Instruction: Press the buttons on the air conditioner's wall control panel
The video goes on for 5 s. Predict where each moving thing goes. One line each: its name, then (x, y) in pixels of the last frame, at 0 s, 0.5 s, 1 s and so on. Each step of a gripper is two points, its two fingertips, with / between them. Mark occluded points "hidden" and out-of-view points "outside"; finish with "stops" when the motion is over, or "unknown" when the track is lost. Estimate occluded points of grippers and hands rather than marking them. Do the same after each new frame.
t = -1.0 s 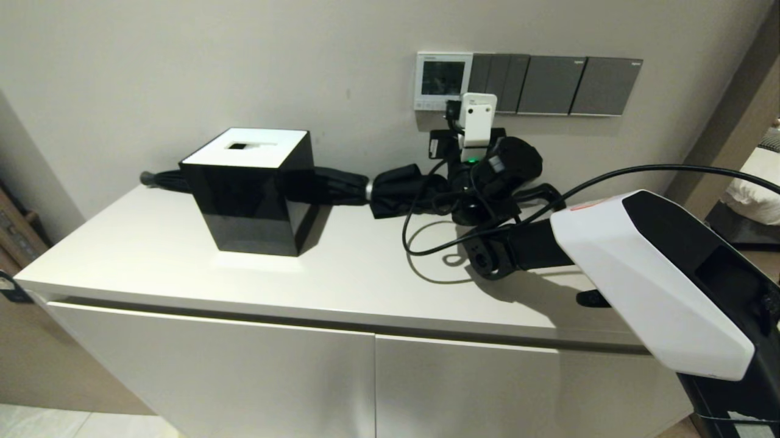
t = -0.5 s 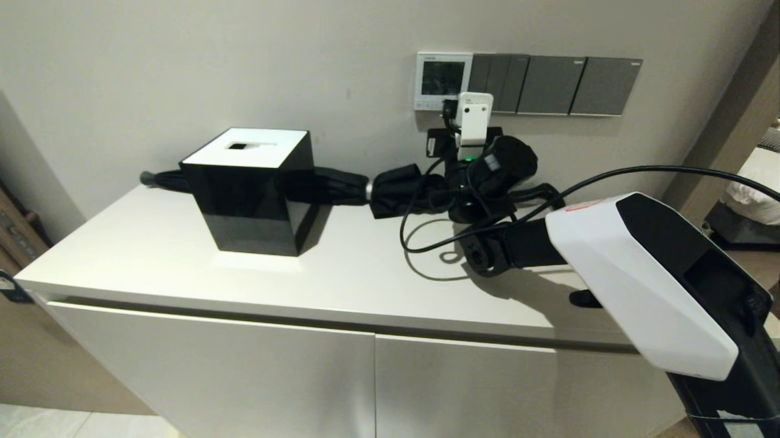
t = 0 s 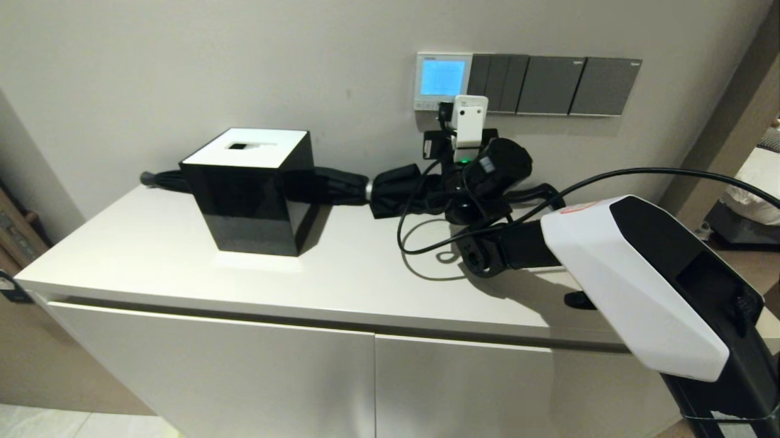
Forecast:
robot's right gripper: (447, 104)/(449, 104) (448, 99)/(450, 98) (461, 63)/(463, 63) (536, 2)/(539, 2) (609, 26)/(612, 26) (681, 17)/(685, 18) (732, 15)/(736, 15) outside outside outside outside

